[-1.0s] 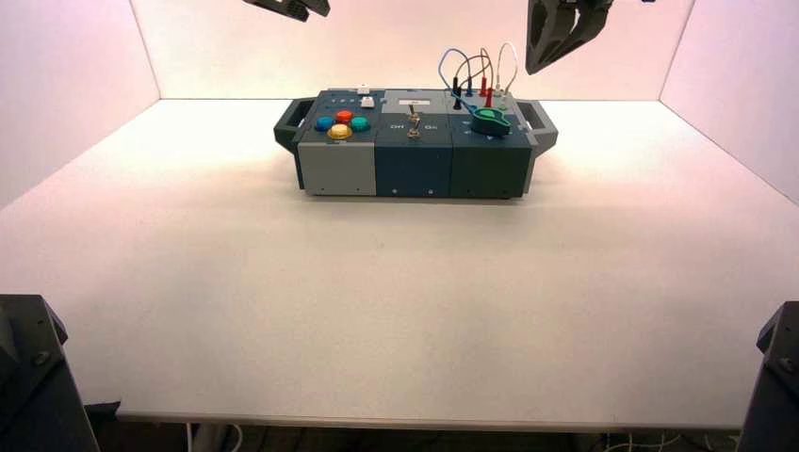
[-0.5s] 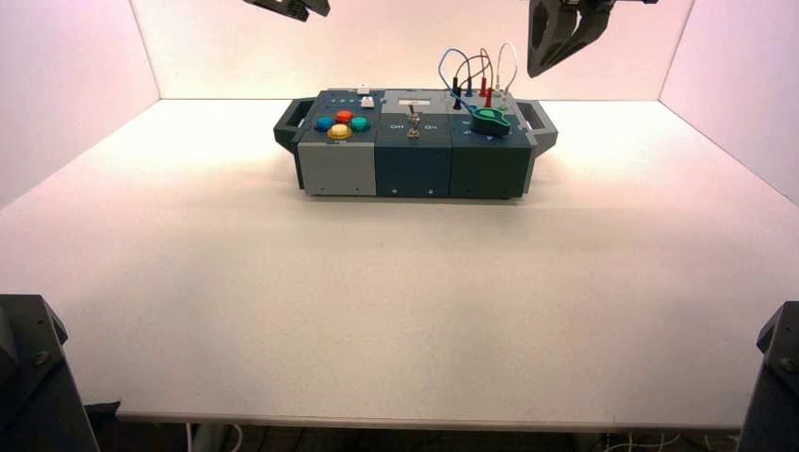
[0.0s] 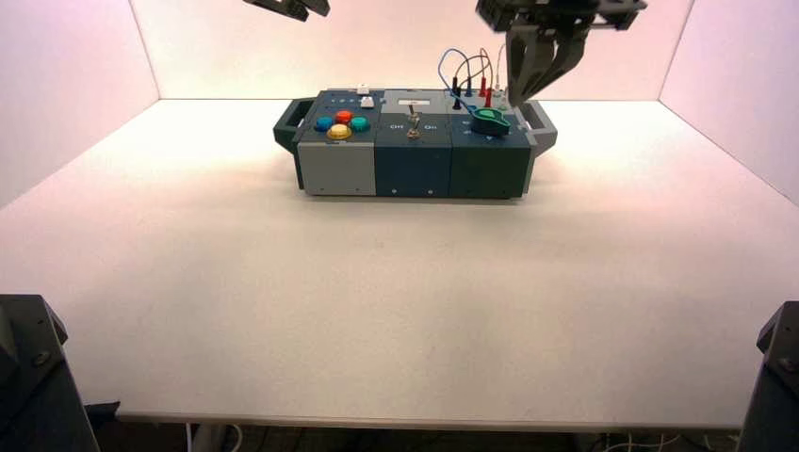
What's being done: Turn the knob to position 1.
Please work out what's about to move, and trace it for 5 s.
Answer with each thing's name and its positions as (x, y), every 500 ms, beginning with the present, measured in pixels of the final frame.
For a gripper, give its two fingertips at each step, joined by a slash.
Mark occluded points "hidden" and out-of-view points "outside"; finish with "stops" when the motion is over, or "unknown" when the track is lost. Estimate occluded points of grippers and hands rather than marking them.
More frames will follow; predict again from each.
right gripper: (511, 105)/(514, 106) (496, 126)/(499, 126) (495, 130)/(499, 130) (495, 134)/(499, 134) (498, 132)/(502, 132) (504, 126)/(508, 126) (507, 119)/(510, 119) (501, 110)/(505, 110) (502, 109)/(506, 109) (499, 107)/(503, 107) (496, 107)/(500, 107)

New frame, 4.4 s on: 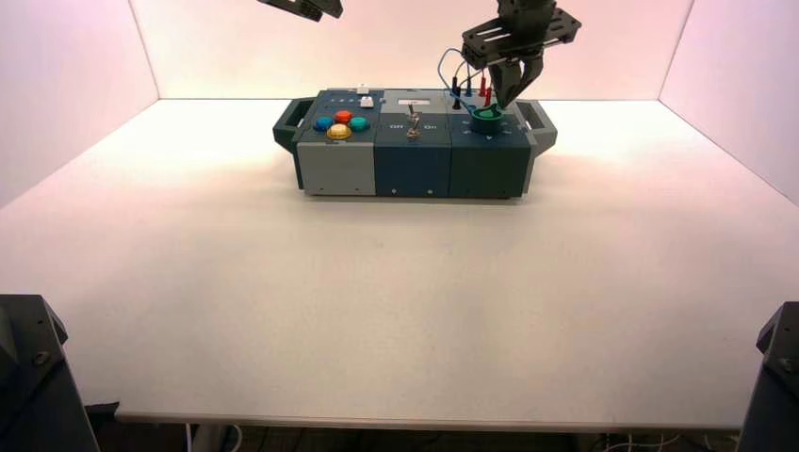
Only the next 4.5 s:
right gripper: (499, 107)/(503, 107) (497, 107)/(501, 107) (494, 107)/(498, 107) (492, 107)/(495, 107) (491, 107)/(494, 107) (490, 107)/(494, 107) (490, 106)/(493, 106) (493, 109)/(497, 109) (499, 95)/(503, 95) (503, 86)/(507, 86)

